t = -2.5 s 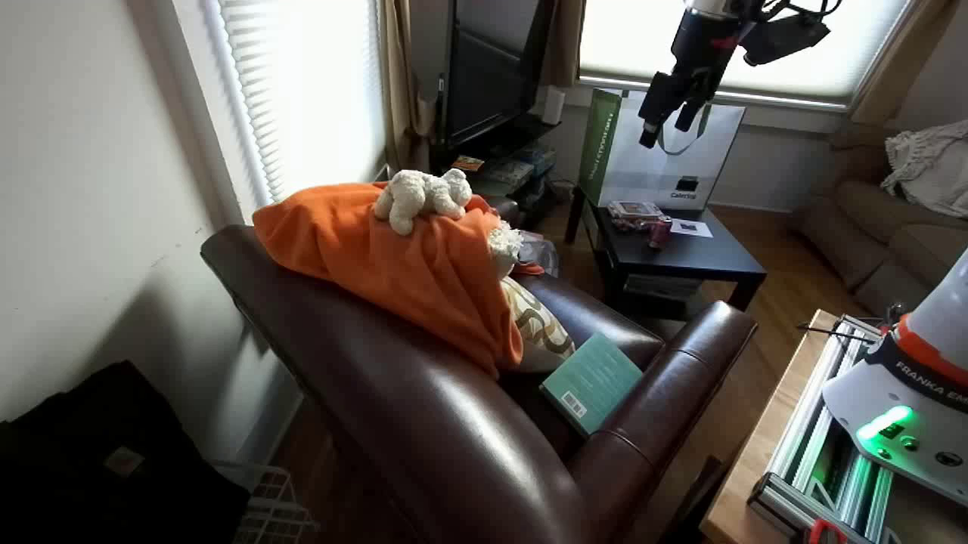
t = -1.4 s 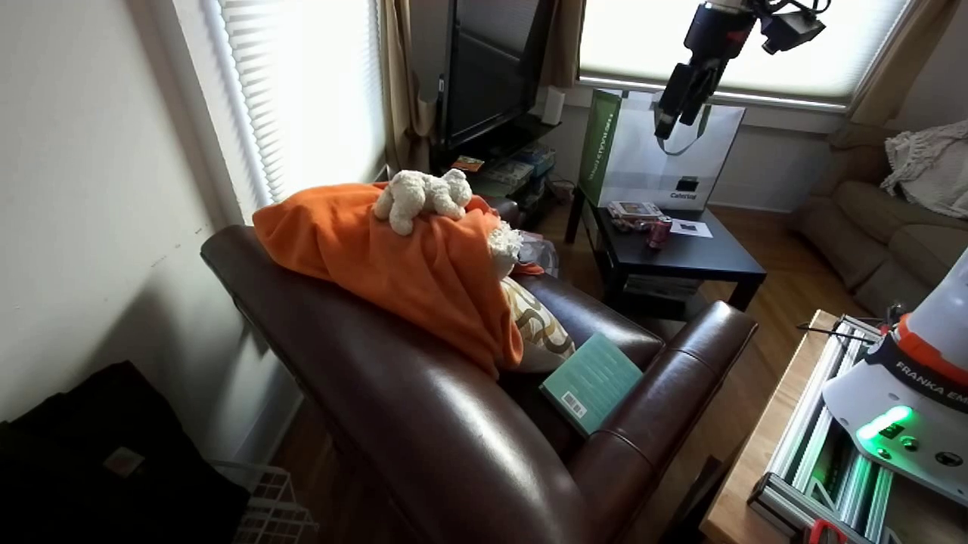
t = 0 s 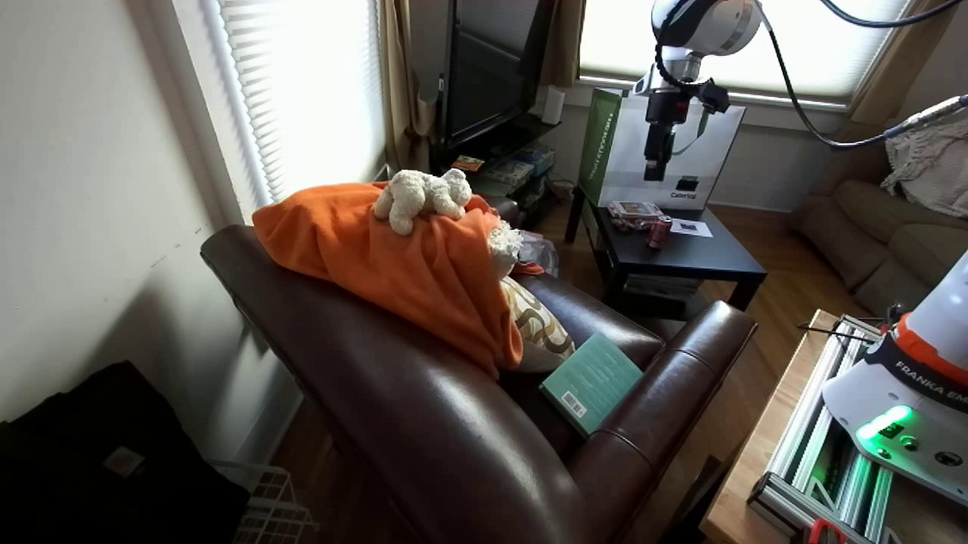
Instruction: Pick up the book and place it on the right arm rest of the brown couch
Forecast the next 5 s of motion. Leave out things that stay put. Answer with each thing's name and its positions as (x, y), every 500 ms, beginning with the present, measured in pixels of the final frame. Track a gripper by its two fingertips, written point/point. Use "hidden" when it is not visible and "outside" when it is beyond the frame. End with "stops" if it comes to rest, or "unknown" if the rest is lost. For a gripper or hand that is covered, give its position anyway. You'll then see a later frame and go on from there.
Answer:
gripper: (658, 181)/(651, 182) (639, 191)/(643, 196) (602, 236)/(616, 239) (598, 237)/(612, 240) (584, 281)/(604, 277) (582, 316)/(595, 310) (582, 320)/(584, 314) (582, 323)/(584, 317) (586, 328)/(586, 325) (601, 343)/(601, 341) (616, 351)/(618, 350)

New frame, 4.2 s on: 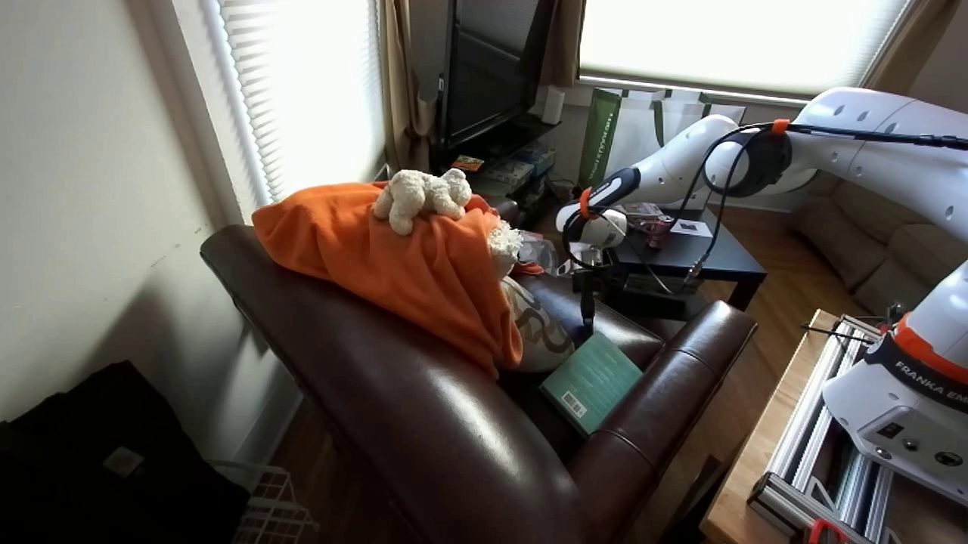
gripper: (591, 337)/(591, 335) (614, 347)/(616, 344) (612, 351)/(613, 351) (605, 348)/(603, 349) (598, 343)/(596, 347) (599, 330)/(608, 330) (604, 328)/(617, 324) (593, 332)/(604, 329) (594, 338)/(606, 332) (592, 343)/(601, 338) (586, 357)/(588, 354)

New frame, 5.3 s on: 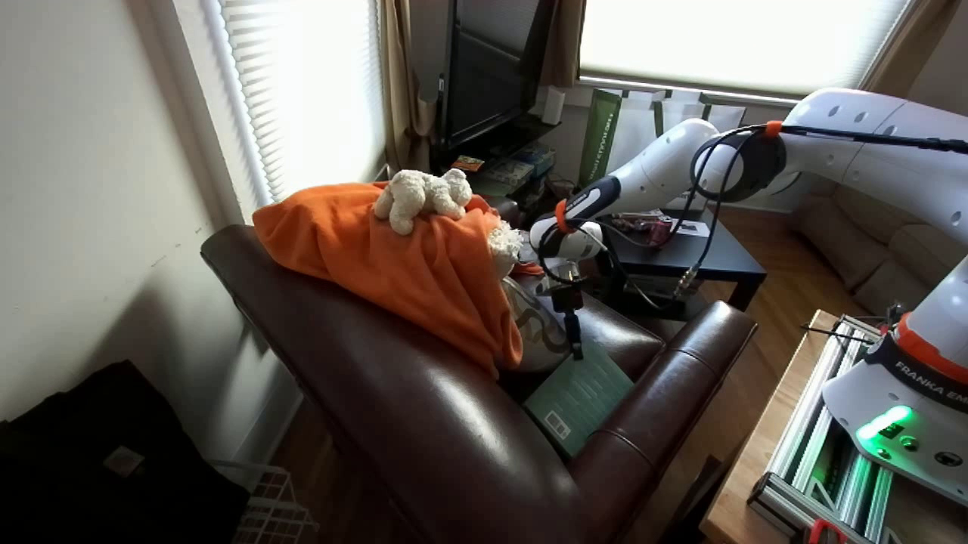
green book: (578, 400) (585, 389) (585, 375) (579, 396) stops
gripper: (582, 360)/(582, 359) (587, 352)/(587, 351) (610, 325)/(611, 321) (621, 296)/(621, 288) (586, 326)/(581, 319) (594, 343)/(592, 339) (597, 343)/(598, 340) (587, 338)/(594, 337) (556, 353)/(570, 353) (553, 359)/(558, 361) (555, 357)/(556, 360)

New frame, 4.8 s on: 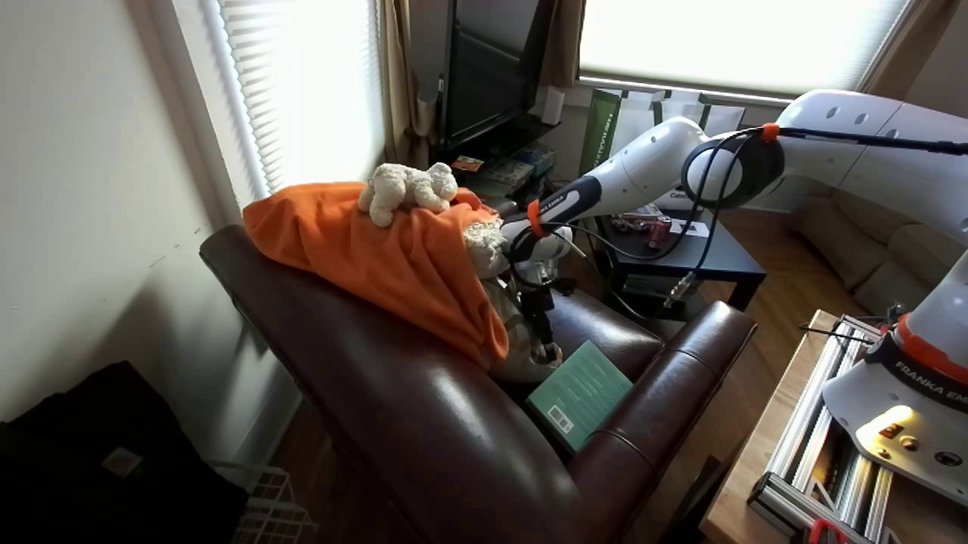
green book: (579, 396) (579, 396) (579, 396) (579, 396) (581, 395) (584, 389) (589, 376) (590, 378) (586, 384) (583, 383) (589, 370)
gripper: (554, 358)/(554, 361) (555, 357)/(556, 360) (570, 352)/(571, 355) (583, 350)/(588, 353) (577, 359)/(581, 360) (587, 356)/(590, 356) (609, 339)/(613, 336) (614, 347)/(615, 345) (618, 354)/(613, 357) (608, 354)/(606, 355) (617, 328)/(617, 325)

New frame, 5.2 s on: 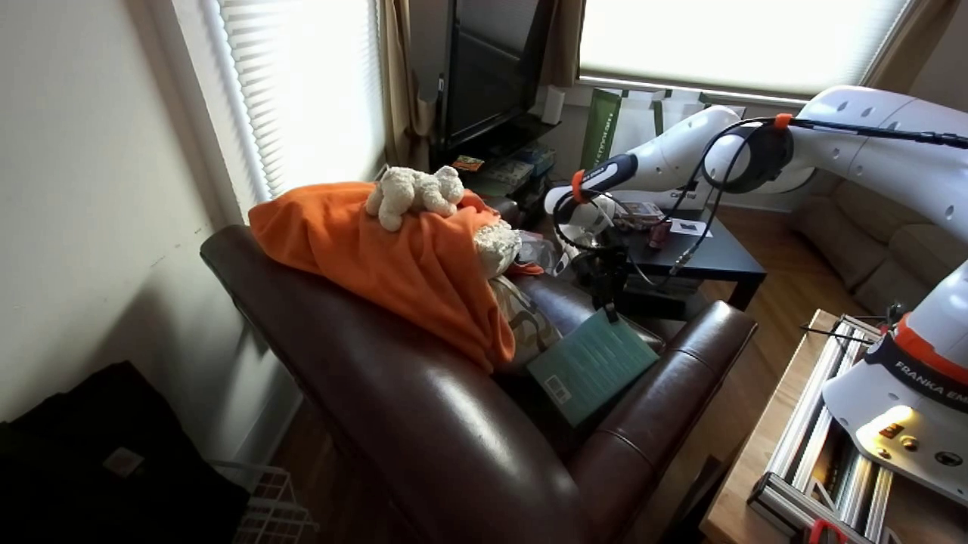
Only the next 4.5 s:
green book: (591, 366) (603, 356) (613, 317) (617, 324) (629, 349) (646, 374) (662, 383) (666, 387) (670, 402) (673, 410)
gripper: (616, 327)/(617, 322) (624, 322)/(628, 315) (640, 291)/(644, 281) (635, 293)/(640, 284) (642, 312)/(646, 302) (656, 334)/(660, 325) (672, 341)/(676, 332) (672, 341)/(676, 331) (669, 350)/(673, 341) (676, 362)/(682, 347)

